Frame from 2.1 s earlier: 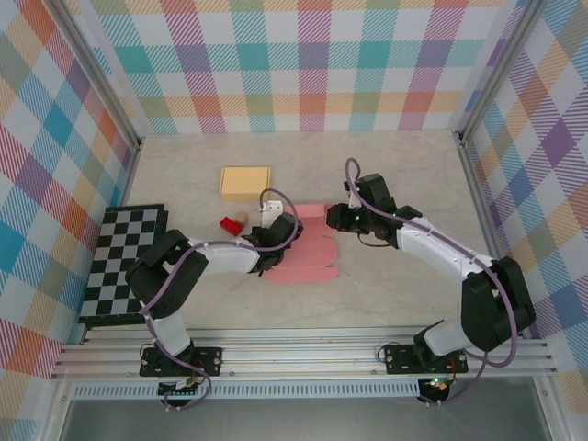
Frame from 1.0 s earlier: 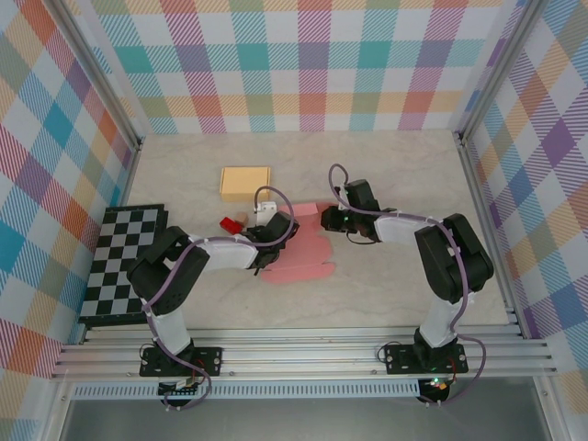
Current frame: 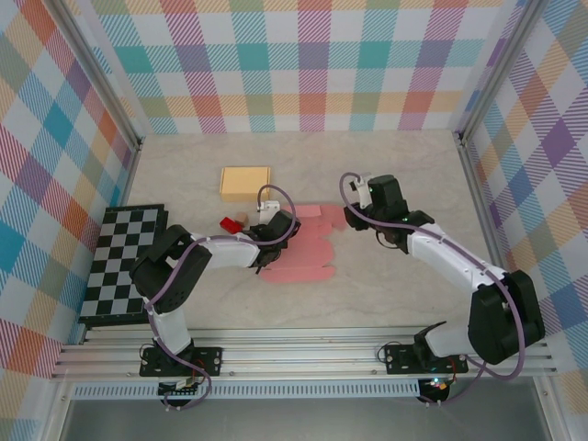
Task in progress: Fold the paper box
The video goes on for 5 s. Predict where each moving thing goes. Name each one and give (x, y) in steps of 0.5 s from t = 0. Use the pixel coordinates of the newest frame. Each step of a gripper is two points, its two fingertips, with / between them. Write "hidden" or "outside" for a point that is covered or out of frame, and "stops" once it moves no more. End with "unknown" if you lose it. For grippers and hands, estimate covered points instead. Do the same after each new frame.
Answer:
robot's left gripper: (267, 227)/(268, 227) (271, 228)/(272, 228) (274, 227)/(275, 227) stops
robot's right gripper: (348, 210)/(358, 206) (368, 221)/(376, 213) (350, 238)/(354, 227) (340, 241)/(342, 230) (333, 231)/(336, 220) (333, 225)/(339, 215) (353, 217)/(360, 204) (351, 234)/(355, 222) (336, 238)/(339, 225) (326, 227)/(333, 217) (319, 218)/(327, 211)

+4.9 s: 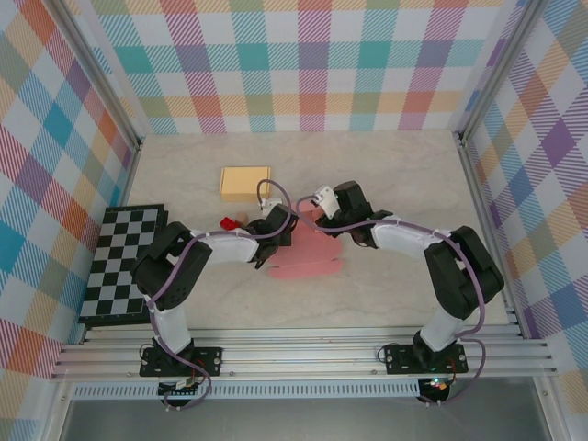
pink paper box: (301, 241) (304, 238) (305, 234) (306, 235) (306, 235) (306, 235) (308, 233) (311, 230) (310, 230) (309, 231) (307, 241)
robot's right gripper: (319, 220)/(327, 212) (321, 208)/(328, 203) (327, 204)/(333, 202) (324, 211)/(335, 210) (318, 216)/(329, 213) (317, 211)/(329, 207) (322, 218)/(332, 215) (333, 208)/(340, 207) (332, 210)/(343, 208) (322, 201)/(339, 198) (333, 205)/(350, 205)

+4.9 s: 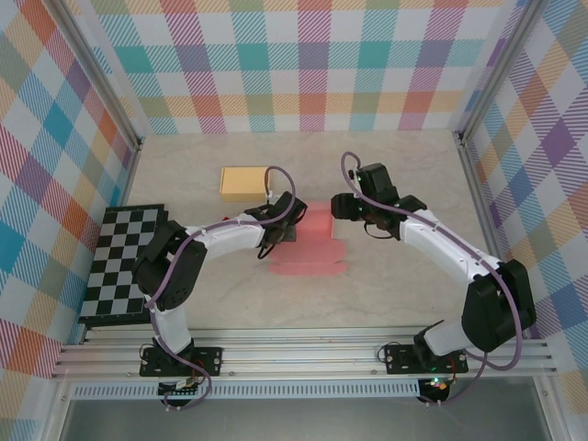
pink paper box: (307, 239) (307, 249) (295, 260) (291, 263) (300, 261) (301, 261) (301, 261) (302, 261) (304, 261) (300, 256) (294, 250)
robot's left gripper: (279, 227)/(280, 227) (295, 225)/(296, 226) (289, 238)/(289, 239) (288, 238)/(290, 246) (287, 228)/(290, 242) (294, 211)/(301, 229) (244, 204)/(277, 206) (261, 235)/(286, 228) (274, 245)/(293, 241) (293, 224)/(293, 224) (295, 226)/(295, 226)
robot's right gripper: (335, 205)/(353, 204) (335, 213)/(352, 212) (355, 219)/(374, 220) (358, 225)/(378, 227) (360, 229)/(381, 230) (362, 231)/(383, 232) (363, 233)/(384, 233) (359, 234)/(379, 234) (358, 235)/(379, 234) (356, 231)/(377, 228) (341, 219)/(356, 204)

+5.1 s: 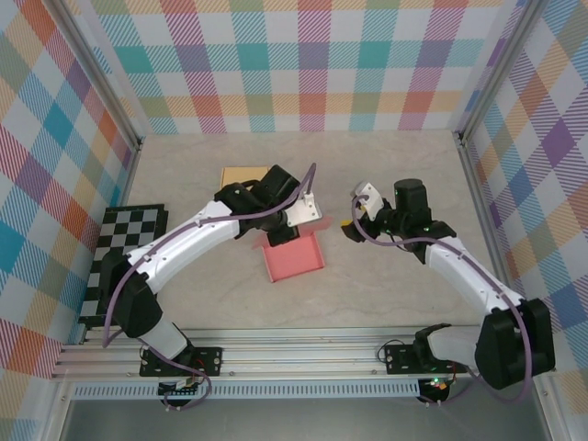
robot's left gripper: (294, 229)/(294, 229) (297, 230)/(297, 230) (299, 230)/(299, 230) (300, 231)/(300, 231) (285, 207)/(294, 220) (255, 196)/(277, 188) (270, 219)/(291, 209) (281, 217)/(294, 209) (282, 241)/(294, 236) (278, 248)/(290, 243) (268, 259)/(285, 253)
robot's right gripper: (341, 222)/(354, 205) (332, 231)/(337, 211) (323, 240)/(324, 226) (320, 238)/(320, 232) (322, 232)/(322, 231) (319, 233)/(319, 232) (320, 224)/(320, 224) (321, 225)/(321, 224) (324, 244)/(325, 237) (327, 251)/(332, 236) (331, 232)/(345, 228)

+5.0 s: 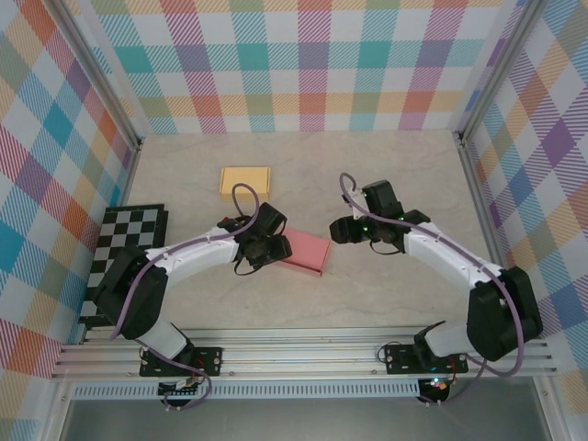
robot's right gripper: (331, 231)/(345, 228) (320, 250)/(336, 250) (322, 248)/(338, 248) (321, 246)/(337, 247) (320, 246)/(336, 247) (320, 246)/(336, 247) (324, 246)/(342, 247) (322, 267)/(338, 272) (317, 270)/(331, 274) (313, 272)/(326, 276) (314, 272)/(324, 274)

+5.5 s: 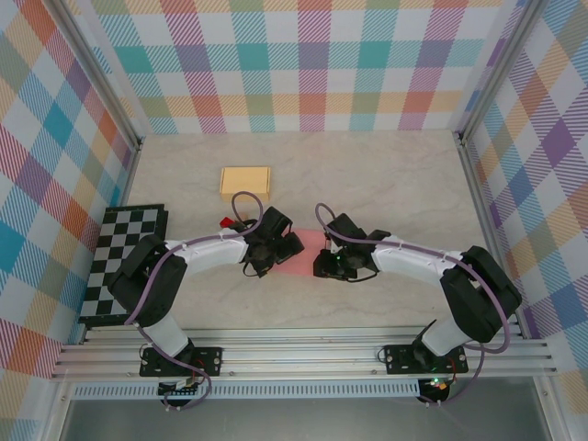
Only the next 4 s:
robot's left gripper: (272, 267)/(297, 251) (272, 266)/(297, 251) (272, 266)/(297, 251) (274, 265)/(298, 249) (276, 264)/(300, 249) (279, 262)/(302, 247) (276, 264)/(302, 252) (274, 223)/(300, 217) (294, 227)/(315, 227)
robot's right gripper: (316, 273)/(325, 274) (318, 273)/(325, 272) (319, 272)/(327, 270) (322, 268)/(330, 266) (326, 263)/(334, 261) (325, 253)/(332, 251) (335, 248)/(344, 246) (334, 247)/(338, 248) (335, 258)/(335, 259)

